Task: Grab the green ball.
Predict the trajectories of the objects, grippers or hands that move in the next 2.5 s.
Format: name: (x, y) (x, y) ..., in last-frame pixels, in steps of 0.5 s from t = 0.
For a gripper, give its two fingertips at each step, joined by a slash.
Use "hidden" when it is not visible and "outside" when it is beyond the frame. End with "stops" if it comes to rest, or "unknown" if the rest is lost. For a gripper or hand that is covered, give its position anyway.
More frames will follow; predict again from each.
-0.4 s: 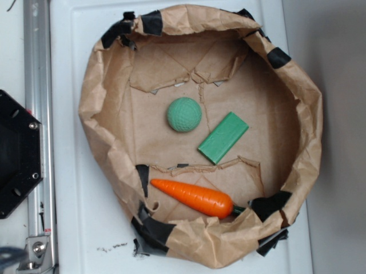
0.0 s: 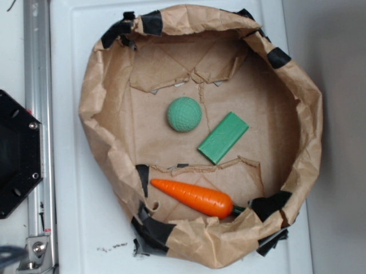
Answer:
black robot gripper: outside (98, 143)/(96, 71) (173, 127)/(170, 67) (185, 135)/(185, 88) (183, 130)/(185, 98) (158, 127)/(159, 89)

